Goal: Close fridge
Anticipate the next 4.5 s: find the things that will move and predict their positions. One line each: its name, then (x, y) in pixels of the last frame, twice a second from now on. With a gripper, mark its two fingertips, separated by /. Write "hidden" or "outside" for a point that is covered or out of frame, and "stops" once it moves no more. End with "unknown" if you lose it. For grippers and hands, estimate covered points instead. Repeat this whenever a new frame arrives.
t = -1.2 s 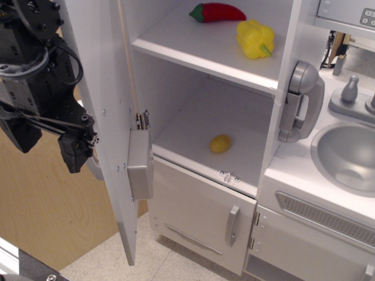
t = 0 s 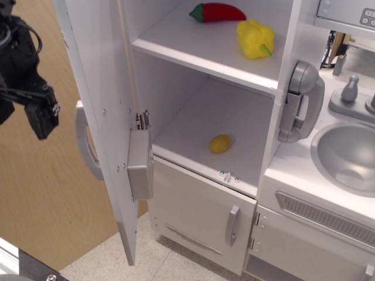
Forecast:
white upper fridge door: (108, 105) (109, 105) (135, 111) (165, 109) (186, 102) (197, 96) (201, 92) (203, 89) stops
black two-finger gripper: (0, 124)/(42, 139) (13, 102)/(58, 114) (54, 91)/(100, 100) (94, 77)/(140, 85) (125, 68)/(170, 76) (146, 69)/(188, 78) (157, 61)/(199, 68) (162, 56)/(204, 62) (148, 70)/(191, 78) (123, 84)/(166, 94)

